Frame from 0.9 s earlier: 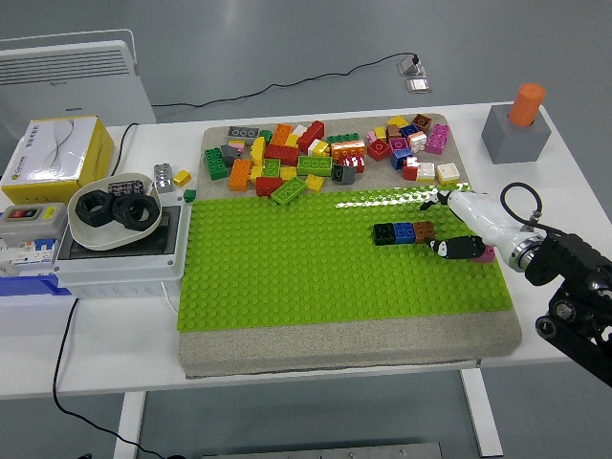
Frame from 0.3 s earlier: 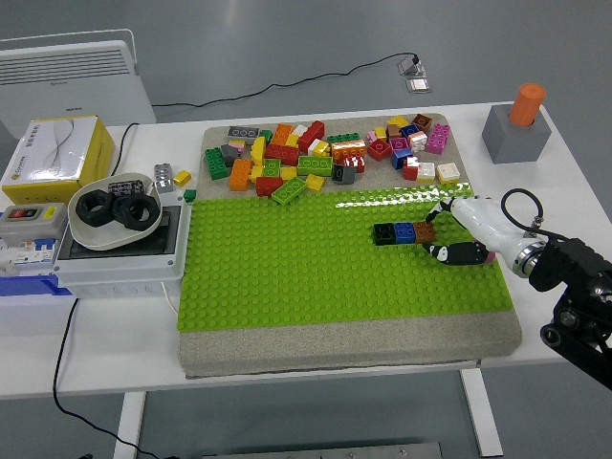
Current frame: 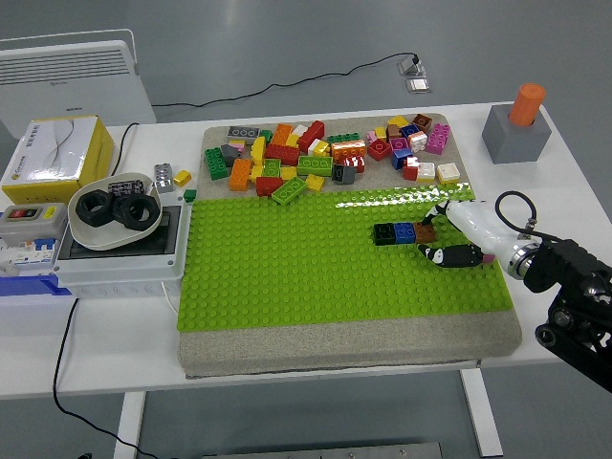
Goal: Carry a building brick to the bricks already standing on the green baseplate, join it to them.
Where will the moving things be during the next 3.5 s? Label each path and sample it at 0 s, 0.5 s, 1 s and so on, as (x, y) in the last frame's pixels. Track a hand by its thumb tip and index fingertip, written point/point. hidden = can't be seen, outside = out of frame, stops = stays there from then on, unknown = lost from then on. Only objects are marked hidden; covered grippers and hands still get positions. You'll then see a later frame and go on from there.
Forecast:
right robot hand: (418, 247)/(423, 224) (419, 249)/(423, 227) (421, 249)/(424, 228) (444, 204)/(449, 180) (521, 141)/(516, 126) (558, 117)/(547, 110) (560, 134)/(551, 123) (573, 140)/(580, 108)

